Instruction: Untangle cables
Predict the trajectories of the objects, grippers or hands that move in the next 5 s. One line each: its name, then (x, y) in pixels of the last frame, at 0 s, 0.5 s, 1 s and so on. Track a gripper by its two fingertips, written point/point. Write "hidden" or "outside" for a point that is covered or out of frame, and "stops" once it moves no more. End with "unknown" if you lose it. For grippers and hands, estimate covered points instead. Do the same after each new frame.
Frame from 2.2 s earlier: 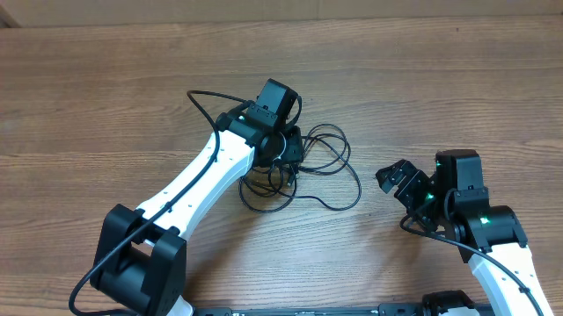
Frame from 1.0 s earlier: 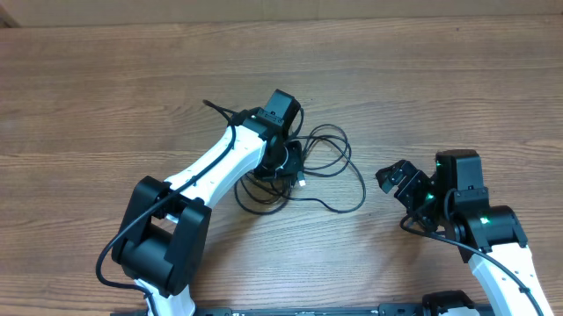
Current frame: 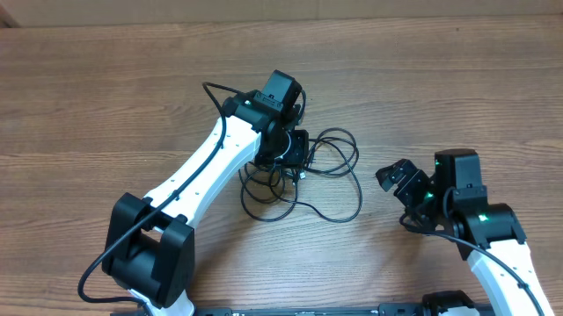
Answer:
black USB cable with black plugs: (295, 180) (295, 180) (295, 180) (295, 180) (296, 180) (300, 156) (302, 149) (300, 138) (286, 110) (274, 110) (262, 110)
short black cable with silver plug: (305, 164) (305, 164) (305, 164) (305, 164) (306, 165) (314, 141) (322, 136) (345, 138) (387, 136) (366, 137) (345, 139)
long thin black cable with silver plug: (307, 177) (307, 177) (307, 177) (307, 177) (308, 179) (311, 160) (312, 156) (329, 164) (362, 171) (351, 169) (339, 167)
robot's left gripper: (296, 164)/(304, 163) (280, 161)/(293, 161) (271, 145)/(281, 145) (277, 156)/(283, 156) (288, 152)/(288, 152) (311, 118)/(311, 118) (336, 109)/(336, 109) (286, 77)/(287, 78) (210, 53)/(211, 53) (178, 55)/(178, 55) (230, 54)/(230, 54)
robot's right gripper: (378, 175)/(405, 205) (375, 178)/(403, 209) (375, 178)/(403, 209) (376, 178)/(403, 209) (372, 177)/(399, 207) (355, 154)/(375, 181) (314, 120)/(331, 144) (351, 130)/(369, 162) (417, 149)/(433, 184) (421, 157)/(442, 187) (373, 138)/(397, 145)

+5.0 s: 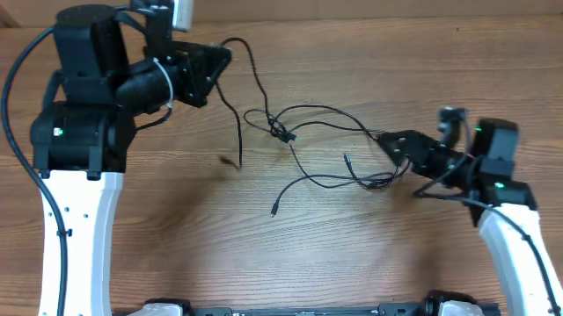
black USB cable with black plugs: (262, 110) (266, 104) (270, 99) (271, 104) (261, 147) (252, 183) (248, 188) (246, 190) (245, 191) (244, 191) (255, 187)
short black cable with silver plug: (345, 139) (360, 135) (375, 131) (383, 129) (361, 137) (343, 143) (343, 143) (343, 143) (343, 144) (343, 145) (355, 147)
long thin black cable with silver plug: (339, 167) (348, 166) (358, 166) (364, 166) (358, 168) (354, 170) (354, 170) (354, 170) (354, 170) (354, 170) (359, 173)
robot's left gripper: (230, 54)/(230, 54) (256, 54)/(257, 54) (250, 64)/(250, 64) (163, 53)/(163, 53) (165, 73)/(165, 73) (205, 107)/(243, 92) (251, 125)/(288, 117) (206, 120)/(244, 102) (203, 121)/(243, 104) (203, 124)/(242, 107) (202, 128)/(241, 111)
robot's right gripper: (373, 138)/(397, 145) (289, 140)/(325, 124) (338, 117)/(370, 125) (409, 140)/(437, 160) (385, 149)/(415, 169) (371, 150)/(397, 167) (348, 143)/(377, 148) (308, 140)/(321, 138) (306, 148)/(314, 147) (306, 153)/(306, 153) (345, 102)/(345, 103)

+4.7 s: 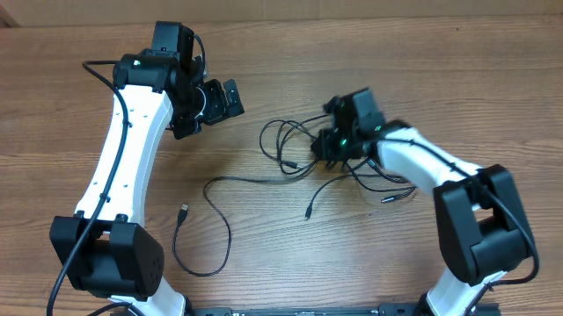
black USB cable with black plugs: (246, 190) (261, 185) (275, 180) (289, 180) (311, 177) (318, 176) (318, 149) (321, 126) (308, 104) (274, 100) (257, 99)
short black cable with silver plug: (345, 144) (361, 150) (375, 155) (378, 156) (382, 156) (369, 154) (359, 151) (356, 151) (352, 150) stops
long thin black cable with silver plug: (355, 169) (362, 175) (368, 179) (368, 177) (368, 177) (365, 176) (361, 174) (359, 175) (356, 174) stops
robot's left gripper: (202, 127)/(242, 110) (202, 127)/(241, 111) (228, 118)/(267, 109) (282, 115)/(320, 119) (299, 145)/(333, 148) (260, 133)/(290, 127) (262, 114)/(286, 116) (328, 109)/(338, 124) (285, 87)/(285, 87) (247, 46)/(247, 46) (248, 44)/(248, 44)
robot's right gripper: (314, 146)/(314, 146) (362, 120)/(362, 120) (359, 114)/(359, 114) (342, 113)/(342, 113) (358, 92)/(358, 92) (373, 85)/(373, 85) (359, 24)/(359, 24) (364, 17)/(364, 17) (393, 73)/(393, 73) (308, 113)/(308, 113) (294, 150)/(322, 137)

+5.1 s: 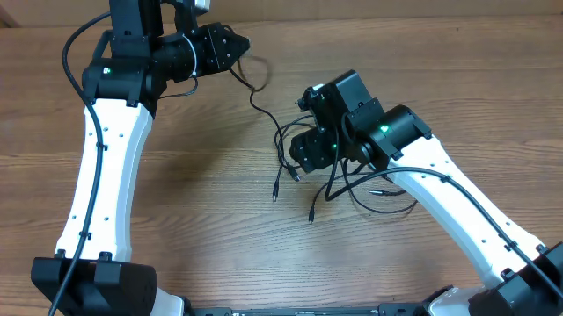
black USB cable with black plugs: (255, 98) (259, 95) (249, 90) (245, 92) (243, 103) (242, 116) (240, 97) (240, 102) (240, 100) (240, 97) (236, 107)
robot's left gripper: (247, 43)/(247, 43) (243, 40)/(244, 40) (241, 45)/(241, 45) (248, 49)/(248, 49) (250, 50)/(250, 50) (251, 45)/(251, 45) (244, 47)/(244, 47) (245, 48)/(245, 48) (248, 45)/(248, 45) (249, 54)/(249, 54) (263, 49)/(263, 49)
robot's right gripper: (292, 153)/(321, 139) (258, 120)/(294, 95) (247, 104)/(282, 74) (241, 103)/(242, 102) (238, 111)/(254, 94) (225, 122)/(242, 98) (249, 126)/(277, 97) (238, 119)/(266, 84) (221, 140)/(248, 103) (234, 142)/(260, 106) (228, 119)/(247, 94)

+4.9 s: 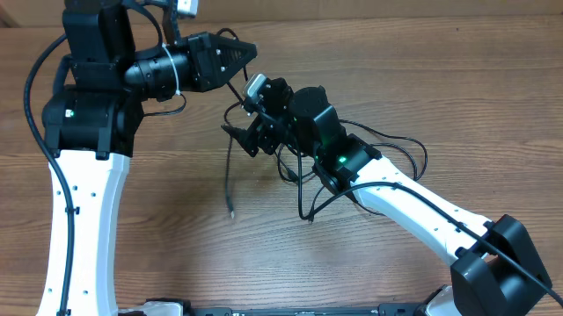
black USB cable with black plugs: (236, 108) (237, 104) (242, 98) (246, 97) (245, 101) (246, 96) (252, 115) (283, 116) hidden hidden hidden
robot's left gripper: (256, 49)/(256, 49) (273, 53)/(273, 53) (270, 49)/(270, 49) (245, 33)/(245, 32) (265, 40)/(265, 40) (268, 42)/(268, 42) (264, 45)/(265, 37) (221, 65)/(244, 22) (193, 97)/(226, 59) (186, 111)/(222, 74) (186, 111)/(222, 74)
robot's right gripper: (226, 123)/(252, 89) (218, 128)/(240, 98) (222, 122)/(254, 89) (225, 114)/(261, 91) (229, 103)/(254, 83) (226, 100)/(258, 76) (250, 94)/(250, 94) (308, 74)/(308, 74) outside outside outside

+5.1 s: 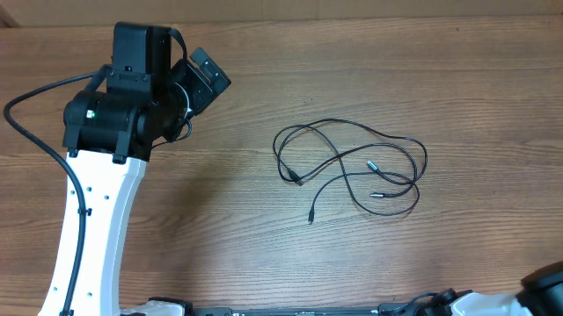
black USB cable with black plugs: hidden hidden (557, 189) (551, 205) (547, 215) stops
robot's left gripper: (186, 111)/(222, 74) (201, 118)/(235, 83) (203, 123)/(242, 96) (208, 114)/(252, 101) (207, 114)/(252, 102) (208, 116)/(251, 101) (234, 120)/(277, 105) (251, 114)/(297, 104) (307, 107)/(346, 101) (374, 127)/(399, 108) (401, 143)/(422, 126)
robot's right gripper: outside outside outside (480, 79)/(513, 116) (426, 108)/(464, 138) stops

